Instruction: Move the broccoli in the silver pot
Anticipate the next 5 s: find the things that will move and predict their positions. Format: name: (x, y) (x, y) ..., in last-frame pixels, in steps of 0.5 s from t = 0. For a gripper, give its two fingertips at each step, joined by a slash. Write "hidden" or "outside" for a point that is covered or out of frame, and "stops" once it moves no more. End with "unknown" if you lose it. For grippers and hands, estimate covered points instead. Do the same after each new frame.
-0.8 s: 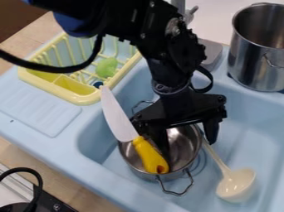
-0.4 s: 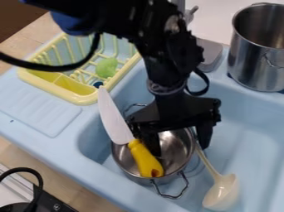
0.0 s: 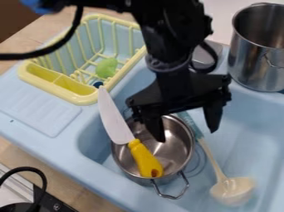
green toy broccoli: (107, 68) (107, 68) (107, 68) (107, 68) (107, 68) (107, 68) (107, 68) (107, 68) (106, 67) (106, 62) (104, 50)
black robot gripper: (162, 141)/(213, 131) (147, 125)/(203, 113) (100, 124)/(158, 111) (65, 110)/(118, 95) (60, 73)/(108, 60) (73, 57)/(114, 47) (87, 67)/(124, 56) (93, 77)/(127, 65) (94, 78)/(123, 67) (94, 74)/(122, 63) (90, 62)/(119, 50)

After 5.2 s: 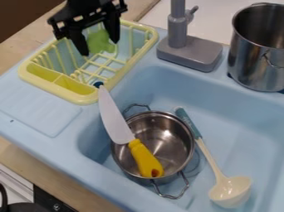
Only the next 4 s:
green toy broccoli: (100, 42) (118, 42) (159, 73) (163, 93) (167, 114) (172, 135) (169, 145) (162, 145) (162, 145)
black robot gripper: (86, 55)/(115, 43) (101, 56)/(136, 43) (139, 87)/(179, 75) (143, 107)/(183, 97) (147, 126)/(187, 118) (151, 146)/(191, 140) (150, 146)/(197, 139) (143, 140)/(195, 129) (147, 133)/(201, 124)

